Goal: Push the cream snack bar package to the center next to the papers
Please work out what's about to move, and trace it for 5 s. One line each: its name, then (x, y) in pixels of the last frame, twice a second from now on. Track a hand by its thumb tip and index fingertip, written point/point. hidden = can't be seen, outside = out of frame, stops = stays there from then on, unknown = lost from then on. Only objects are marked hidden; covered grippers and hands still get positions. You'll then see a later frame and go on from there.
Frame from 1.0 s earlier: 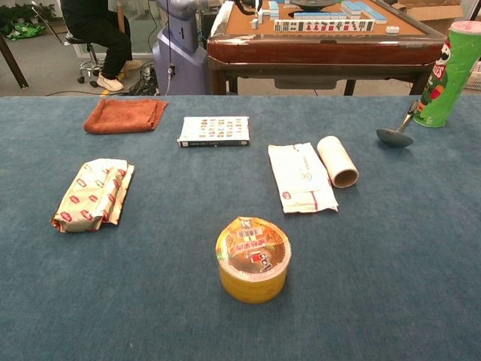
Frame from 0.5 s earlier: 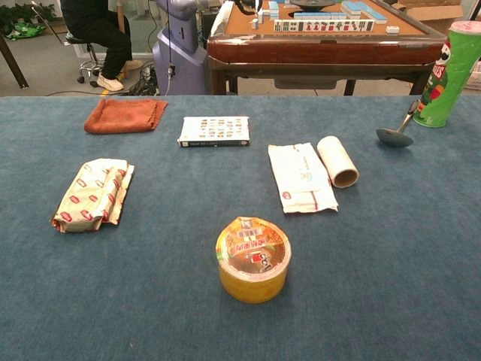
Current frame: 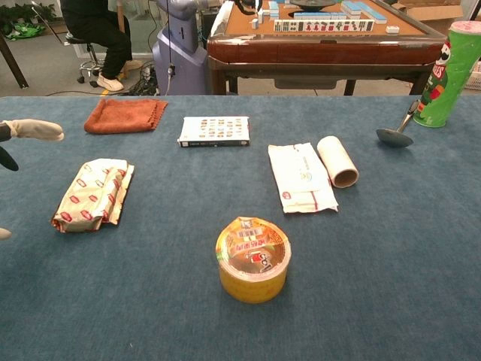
cream snack bar package: (94, 196) (94, 196) (94, 196) (94, 196) (96, 196) (106, 196) (131, 203) (134, 205) (134, 205) (137, 202) (155, 190)
white five-fingered robot hand: (10, 234)/(62, 136) (1, 205)/(50, 119) (9, 186)/(40, 120) (32, 190)/(15, 169) (52, 191)/(38, 170) (86, 188)/(76, 168) (119, 183)/(109, 164) (85, 180)/(73, 159) (75, 207)/(63, 183) (83, 222)/(74, 198) (110, 202)/(101, 179)

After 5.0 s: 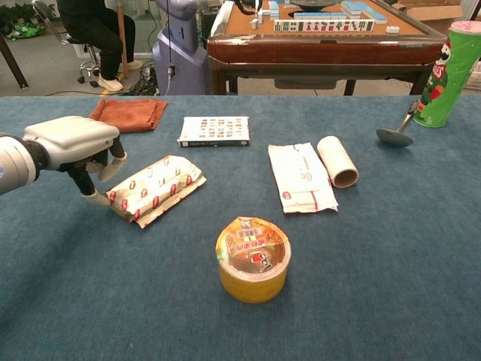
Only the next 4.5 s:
cream snack bar package: (155, 190) (181, 178) (198, 174) (201, 174) (201, 174) (201, 174) (201, 174) (213, 174) stops
white five-fingered robot hand: (110, 202)/(101, 179) (140, 189)/(130, 166) (171, 190)/(162, 167) (203, 187)/(194, 164) (191, 180)/(183, 156) (144, 183)/(137, 160) (162, 187)/(154, 165) (195, 186)/(186, 163) (98, 171)/(110, 129) outside

